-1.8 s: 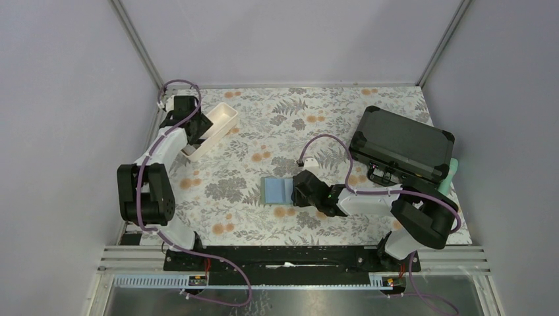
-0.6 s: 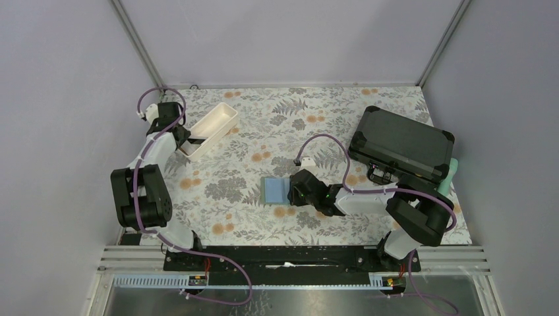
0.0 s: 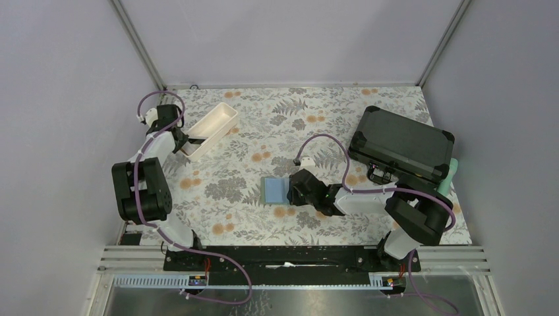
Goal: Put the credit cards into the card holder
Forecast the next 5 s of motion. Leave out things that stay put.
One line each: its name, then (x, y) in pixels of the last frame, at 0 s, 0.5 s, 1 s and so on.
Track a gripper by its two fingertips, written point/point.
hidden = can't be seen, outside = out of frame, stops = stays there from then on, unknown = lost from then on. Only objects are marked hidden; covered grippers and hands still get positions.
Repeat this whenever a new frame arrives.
orange card with black stripe: (187, 145) (187, 145) (187, 145) (187, 145) (187, 145) (188, 143) (191, 139) (198, 136) (242, 147) (267, 158) (271, 162)
robot's left gripper: (176, 147)/(179, 144) (176, 146)/(179, 144) (178, 146)/(180, 144) (178, 145)/(179, 145) (176, 141)/(176, 140) (171, 132)/(171, 132) (172, 133)/(173, 133) (188, 129)/(189, 129) (238, 139)/(239, 139) (261, 148)/(261, 148) (268, 156)/(268, 156)
robot's right gripper: (288, 196)/(293, 195) (288, 195)/(292, 194) (288, 195)/(292, 194) (288, 195)/(292, 194) (288, 195)/(292, 194) (288, 195)/(292, 194) (288, 196)/(294, 195) (287, 188)/(299, 186) (284, 170)/(296, 170) (276, 169)/(281, 169) (275, 165)/(276, 165)

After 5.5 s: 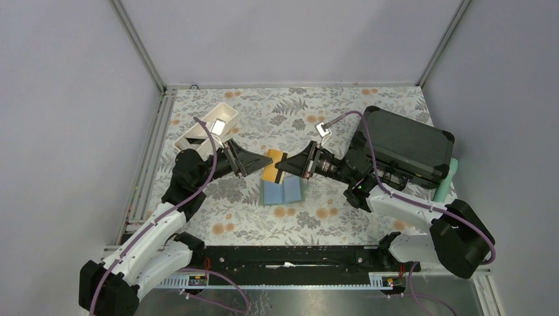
robot's right gripper: (276, 164)/(276, 164) (277, 170)/(277, 170) (280, 172)/(280, 172) (282, 171)/(284, 170) stops

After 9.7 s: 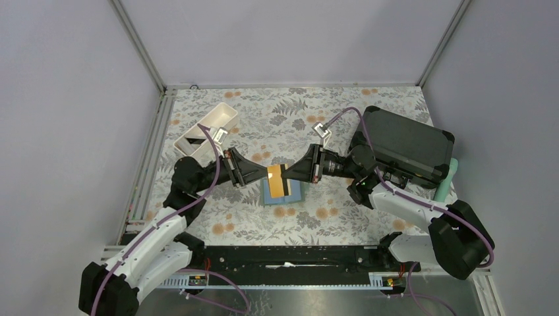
orange card with black stripe: (279, 181) (278, 182) (276, 180) (275, 180) (281, 179) (287, 179) (293, 178) stops
gold card: hidden hidden (274, 181) (273, 181) (252, 168) (231, 156) (207, 144) (189, 141) (184, 141) stops
robot's left gripper: (271, 170)/(272, 170) (270, 172)/(270, 172) (267, 171)/(267, 171) (266, 170)/(266, 170) (257, 167)/(257, 167) (233, 150)/(233, 149) (200, 139)/(200, 138) (171, 134)/(171, 134) (170, 136)/(171, 135) (173, 141)/(173, 141) (172, 147)/(173, 145)
robot's right gripper: (281, 174)/(281, 174) (280, 176)/(280, 176) (279, 174)/(279, 174) (280, 174)/(280, 174) (283, 175)/(283, 175) (289, 172)/(289, 172) (296, 173)/(296, 173) stops

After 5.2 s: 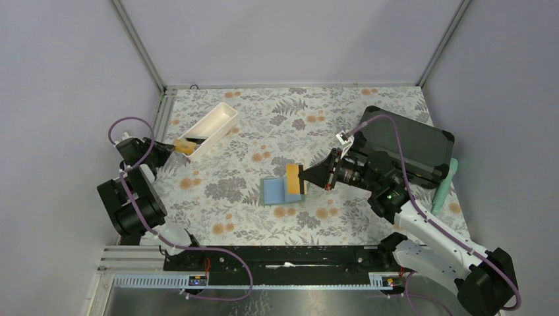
orange card with black stripe: (296, 179) (298, 180) (300, 182) (299, 181) (292, 182) (288, 186) stops
robot's left gripper: (171, 150)/(173, 146) (162, 160)/(172, 142) (163, 147)/(181, 130) (220, 152)/(242, 145) (239, 184)/(261, 179) (249, 194)/(270, 190) (252, 197)/(272, 193) (255, 193)/(273, 189) (256, 191)/(272, 188) stops
robot's right gripper: (299, 173)/(299, 173) (300, 174)/(300, 174) (304, 176)/(304, 176) (305, 178)/(305, 178) (291, 177)/(291, 177) (290, 183)/(290, 183) stops

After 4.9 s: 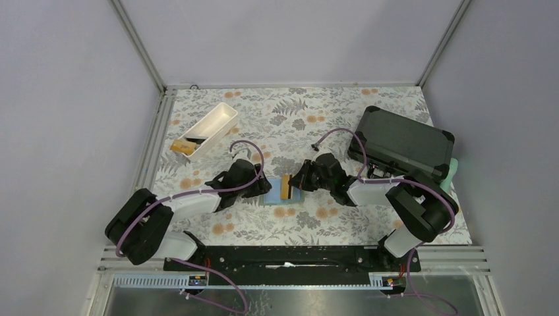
robot's right gripper: (290, 182)/(290, 182) (289, 183)/(289, 183) (287, 182)/(287, 182) (289, 184)/(289, 184) (288, 185)/(288, 185) (287, 187)/(287, 187) (284, 186)/(284, 186) (282, 186)/(286, 188) (286, 185)/(296, 186) (292, 184)/(302, 185) (290, 188)/(299, 188)

